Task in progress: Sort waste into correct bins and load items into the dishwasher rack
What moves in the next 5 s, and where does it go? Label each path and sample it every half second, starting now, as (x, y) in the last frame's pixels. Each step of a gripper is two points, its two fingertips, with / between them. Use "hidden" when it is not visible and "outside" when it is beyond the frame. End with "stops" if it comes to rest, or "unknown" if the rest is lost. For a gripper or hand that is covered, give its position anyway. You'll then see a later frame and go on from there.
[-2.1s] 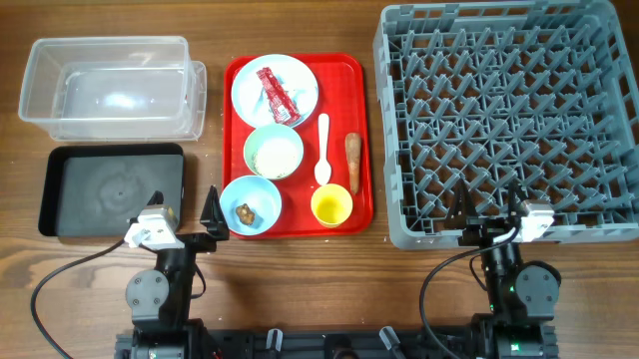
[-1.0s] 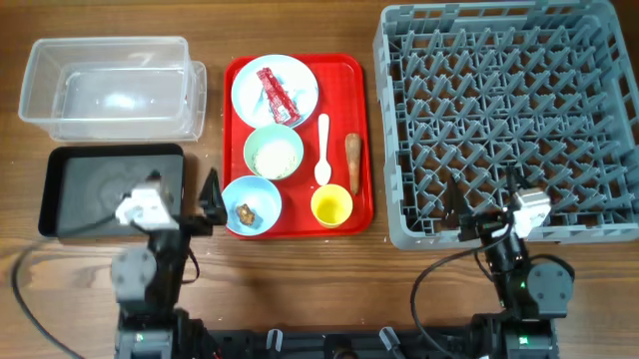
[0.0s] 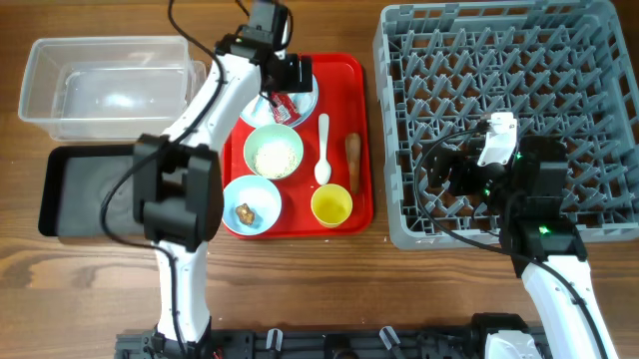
red wrapper: (278, 96) (263, 90) (248, 84) (191, 79) (149, 90) (160, 104) (160, 104) (160, 104) (160, 104) (160, 104) hidden
crumpled white napkin: (277, 97) (267, 80) (258, 63) (194, 56) (137, 74) (140, 96) stops
green bowl: (274, 152) (274, 152) (274, 152) (274, 152) (274, 152) (274, 152) (274, 152) (274, 152) (275, 151) (262, 149) (181, 154)
white rice: (275, 159) (275, 159) (275, 159) (275, 159) (275, 159) (275, 159) (275, 159) (275, 159) (276, 158) (262, 156) (180, 164)
robot's left gripper: (264, 80)/(308, 79) (285, 95)/(285, 95) (275, 60)/(275, 60) (159, 57)/(160, 57) (110, 77)/(144, 51) (196, 56)/(241, 50) (296, 125)/(328, 130) (299, 150)/(312, 150) (304, 151)/(305, 151) (314, 143)/(314, 143) (197, 133)/(197, 133)

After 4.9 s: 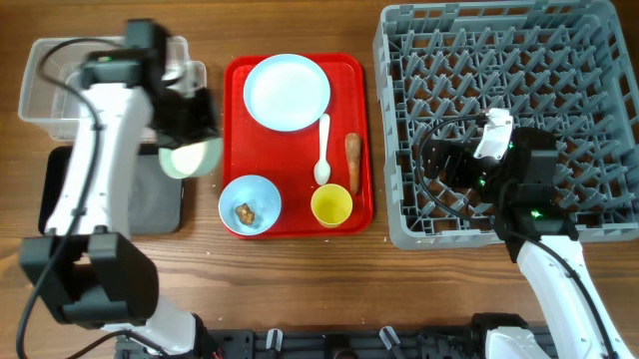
green bowl: (190, 152) (145, 166) (123, 157) (123, 151) (187, 131) (226, 114) (254, 97) (283, 81) stops
white rice: (190, 158) (142, 190) (128, 201) (132, 200) (133, 199) stops
blue bowl: (250, 205) (250, 205) (250, 205) (250, 205) (250, 205) (250, 205) (250, 205) (250, 205) (250, 205) (244, 195) (238, 185)
brown food scrap: (245, 213) (245, 213) (245, 213) (245, 213) (245, 213) (245, 213) (245, 213) (245, 213) (245, 213) (239, 204) (234, 195)
robot's left gripper: (219, 135)/(219, 135) (133, 156)/(133, 156) (111, 139)/(111, 139) (107, 135)/(107, 135) (166, 120)/(166, 120) (322, 105)/(323, 105) (292, 96)/(296, 97) (293, 101)/(298, 102) (262, 155)/(271, 155) (280, 204)/(283, 204) (285, 192)/(285, 192)

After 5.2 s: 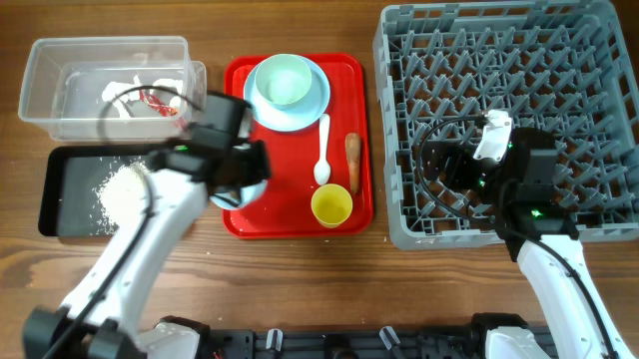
blue bowl: (236, 182) (175, 177) (130, 170) (165, 160) (242, 165) hidden (249, 167) stops
brown food scrap: (232, 191) (175, 194) (129, 196) (132, 192) (134, 190) (134, 190) (134, 190) (134, 190) (134, 190) hidden (134, 190)
yellow cup: (332, 205) (332, 205) (332, 205) (332, 205) (332, 205) (332, 205) (332, 205) (330, 203) (329, 183) (329, 136) (347, 143)
robot's left gripper: (266, 170)/(266, 170) (123, 162)/(123, 162) (115, 164)/(115, 164) (160, 141)/(160, 141) (271, 163)/(271, 163) (271, 170)/(280, 170) (272, 136)/(293, 136) (304, 179)/(324, 184) (327, 195)/(328, 195) (315, 138)/(315, 138) (324, 136)/(324, 136)
robot's right gripper: (422, 145)/(462, 148) (422, 145)/(462, 148) (422, 143)/(463, 146) (423, 140)/(463, 144) (423, 140)/(463, 144) (423, 140)/(463, 144) (423, 141)/(463, 144) (423, 141)/(463, 145) (422, 141)/(463, 145) (396, 135)/(422, 126) (366, 164)/(369, 128)

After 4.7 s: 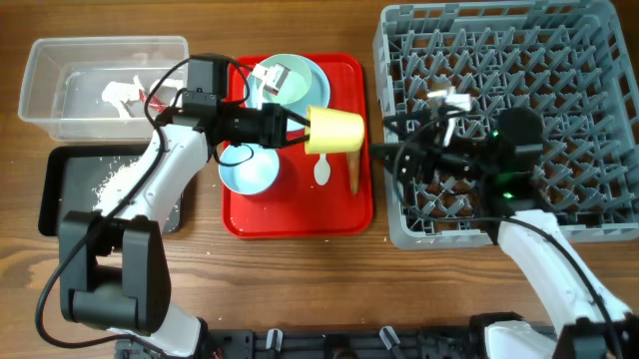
yellow cup: (334, 131) (355, 151) (364, 150) (381, 138) (406, 126) (440, 129) (458, 174) (458, 194) stops
robot's left gripper: (321, 131)/(321, 131) (344, 150)/(344, 150) (353, 148)/(353, 148) (353, 146)/(354, 147) (320, 124)/(329, 122) (271, 126)/(294, 122) (259, 131)/(287, 126) (258, 133)/(287, 128) (258, 133)/(287, 129) (321, 128)/(353, 139) (334, 150)/(361, 161)
robot's right gripper: (371, 148)/(385, 121) (366, 165)/(369, 128) (367, 165)/(368, 133) (368, 163)/(367, 139) (427, 124)/(434, 114) (431, 105)/(458, 108) (463, 186)/(496, 192) (440, 192)/(483, 198) (429, 132)/(480, 140) (410, 123)/(460, 127) (411, 124)/(461, 128)

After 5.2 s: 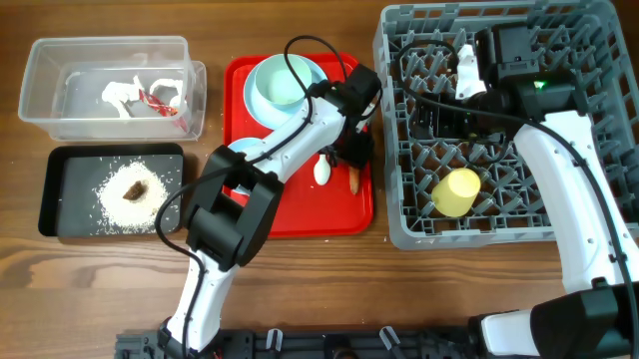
blue bowl: (249, 167) (249, 167) (249, 167) (249, 167) (249, 167) (249, 167) (249, 167) (249, 167) (247, 165) hidden (452, 22)
carrot: (352, 162) (352, 162) (345, 164) (229, 114) (114, 190) (120, 198) (124, 202) stops
robot's left gripper: (336, 151)/(363, 163) (343, 150)/(363, 162) (344, 162)/(350, 164) (226, 99)/(234, 100) (107, 195)/(109, 189) (119, 221)/(125, 192) (81, 209)/(92, 156) stops
robot's right gripper: (411, 124)/(461, 128) (411, 124)/(461, 128) (412, 126)/(462, 130) (412, 126)/(462, 130) (412, 123)/(462, 127) (412, 121)/(462, 125) (412, 120)/(462, 124) (268, 121)/(308, 119) (273, 163)/(276, 163) (325, 108)/(325, 108) (474, 5)/(474, 4)

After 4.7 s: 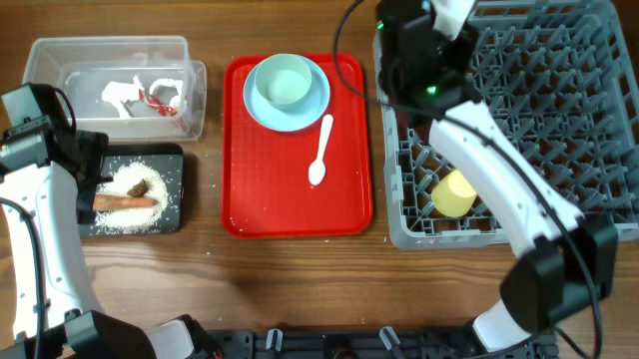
green bowl: (283, 81) (283, 81) (283, 81) (283, 81) (283, 81) (283, 81) (326, 75) (434, 61) (462, 63) (463, 87) (451, 97)
blue bowl: hidden (452, 22) (431, 33) (410, 44) (405, 46) (405, 46) (405, 46) hidden hidden (405, 46) (405, 46)
robot's right gripper: (465, 14)/(466, 14) (463, 19)/(464, 19) (416, 30)/(431, 23) (356, 26)/(393, 14) (268, 74)/(313, 73) (298, 77)/(317, 83) (307, 90)/(307, 90) (468, 76)/(469, 76) (463, 48)/(464, 48) (473, 79)/(473, 79) (450, 87)/(450, 87)

